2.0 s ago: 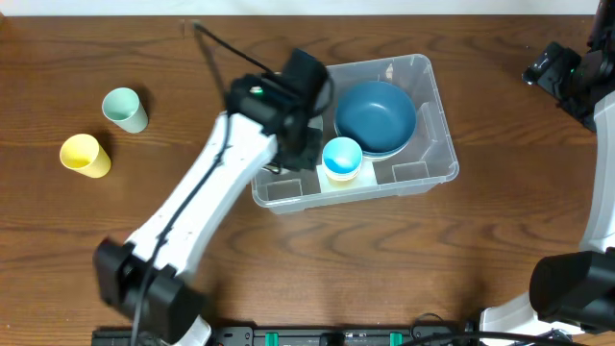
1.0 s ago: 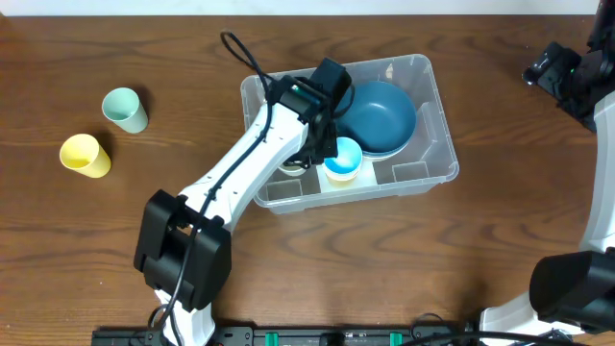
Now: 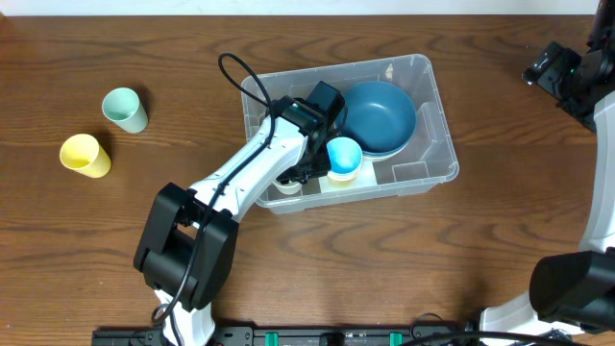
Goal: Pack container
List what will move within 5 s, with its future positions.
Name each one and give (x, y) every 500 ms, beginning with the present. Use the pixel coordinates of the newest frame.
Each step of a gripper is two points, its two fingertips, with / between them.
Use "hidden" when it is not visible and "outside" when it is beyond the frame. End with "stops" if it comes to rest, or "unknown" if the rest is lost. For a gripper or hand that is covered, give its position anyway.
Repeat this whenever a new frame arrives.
mint green cup: (125, 110) (125, 110) (125, 110) (125, 110) (125, 110) (125, 110) hidden hidden hidden hidden (287, 161)
robot's left gripper: (292, 175)/(311, 172) (284, 168)/(303, 164) (272, 135)/(295, 131) (160, 94)/(193, 82) (107, 85)/(142, 77) (121, 104)/(149, 98) (142, 114)/(147, 113) (154, 117)/(155, 117) (237, 102)/(239, 102) (292, 146)/(293, 147) (298, 168)/(298, 168)

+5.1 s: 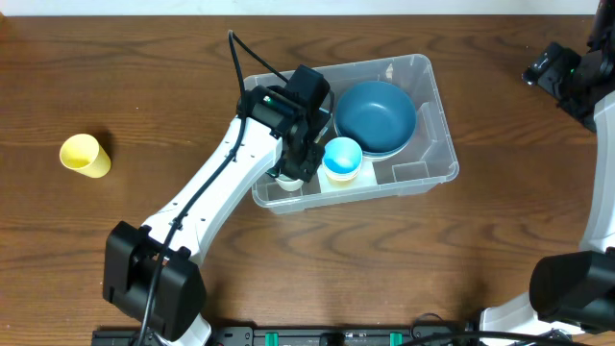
yellow cup: (85, 156) (85, 156) hidden hidden (85, 156) (85, 156) (90, 158) (116, 144) hidden hidden (286, 159)
robot's left gripper: (298, 168)/(299, 168) (289, 160)/(312, 172) (240, 134)/(269, 141) (97, 127)/(134, 114) (82, 156)/(111, 140) (85, 148)/(114, 136) (104, 149)/(105, 148) (139, 145)/(140, 145) (206, 108)/(207, 108) (295, 143)/(296, 144) (296, 162)/(298, 163)

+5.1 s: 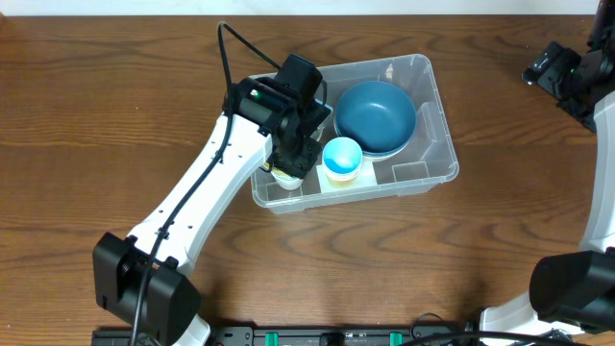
robot's left gripper: (290, 158)/(304, 167) (267, 151)/(310, 176) (201, 173)/(261, 202) (131, 267)/(196, 302) (90, 269)/(167, 283) (129, 191)/(194, 194) (166, 186)/(218, 189) (174, 197)/(224, 198) stops
robot's right gripper: (539, 75)/(584, 110) (539, 75)/(584, 110) (539, 75)/(584, 110) (539, 75)/(584, 110) (539, 75)/(584, 110) (539, 75)/(584, 110) (539, 75)/(584, 110) (539, 75)/(584, 110) (539, 75)/(584, 110) (539, 75)/(584, 110) (511, 63)/(564, 95)

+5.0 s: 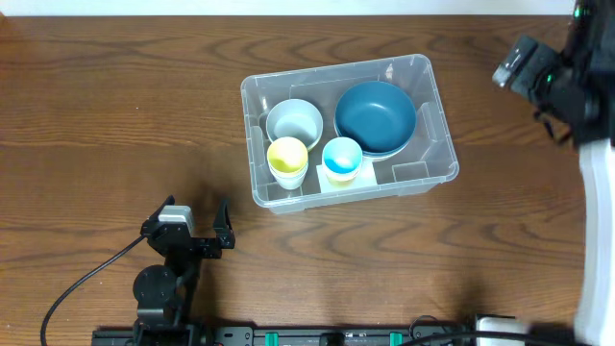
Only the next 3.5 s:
robot's right gripper: (511, 63)/(564, 95) (507, 120)/(568, 134) (465, 179)/(524, 178) (449, 192)/(503, 190) stops

